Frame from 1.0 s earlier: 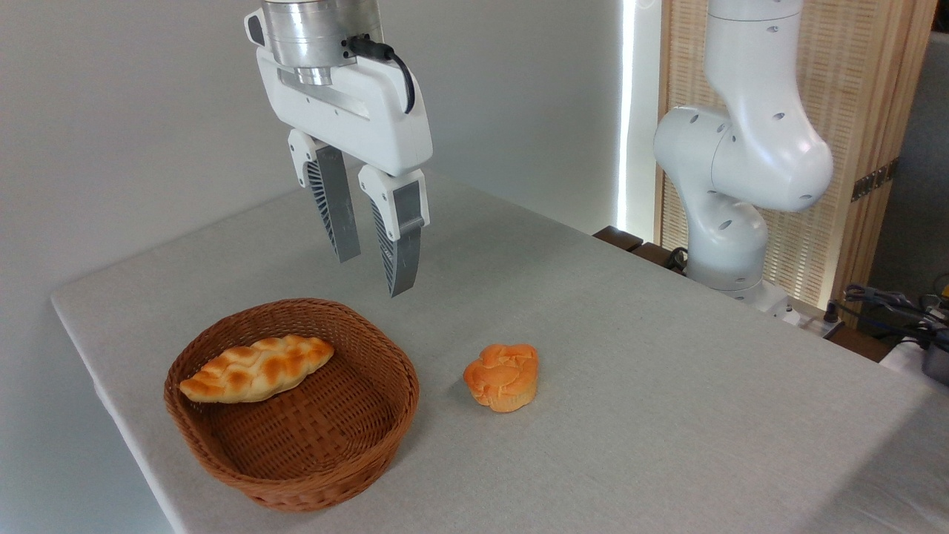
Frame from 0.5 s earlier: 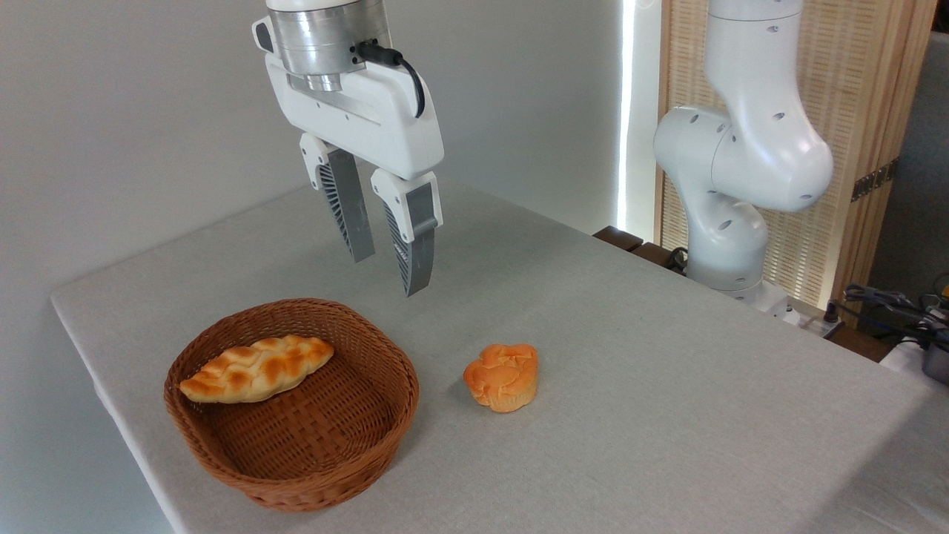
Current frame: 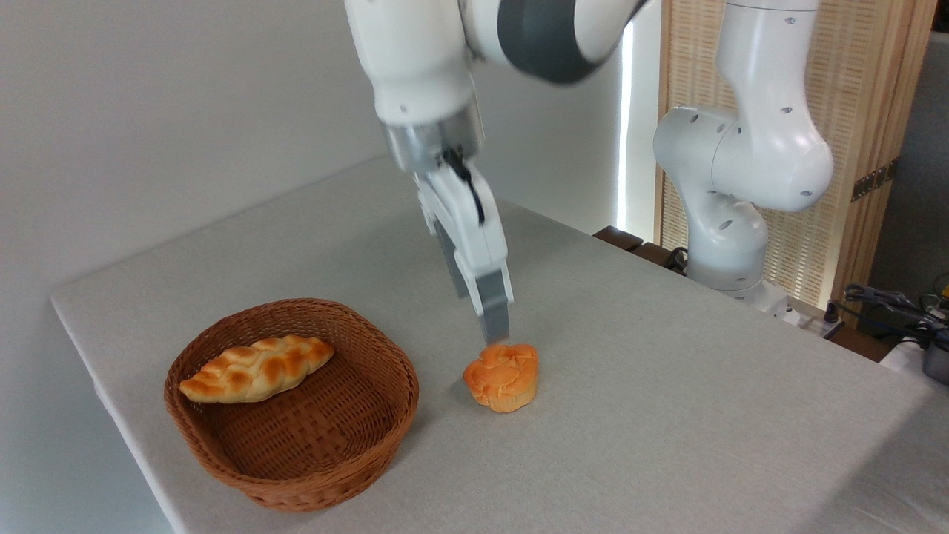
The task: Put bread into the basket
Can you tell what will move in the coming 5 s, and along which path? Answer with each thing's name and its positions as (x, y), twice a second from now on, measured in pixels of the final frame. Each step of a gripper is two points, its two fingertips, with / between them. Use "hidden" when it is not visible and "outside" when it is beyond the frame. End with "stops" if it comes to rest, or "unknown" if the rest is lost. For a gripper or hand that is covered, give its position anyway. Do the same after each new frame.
round orange bread roll: (503, 377) (503, 377) (500, 357) (497, 338) (417, 318) (313, 367) (299, 411) stops
robot gripper: (497, 340)/(466, 295) (488, 381)/(482, 335) (492, 360)/(485, 323) (496, 339)/(488, 311) (425, 316)/(415, 295) (324, 372)/(320, 347) (312, 392)/(305, 346) (334, 356)/(304, 311) (383, 294)/(334, 254) (385, 277)/(338, 241) (395, 285)/(345, 248)

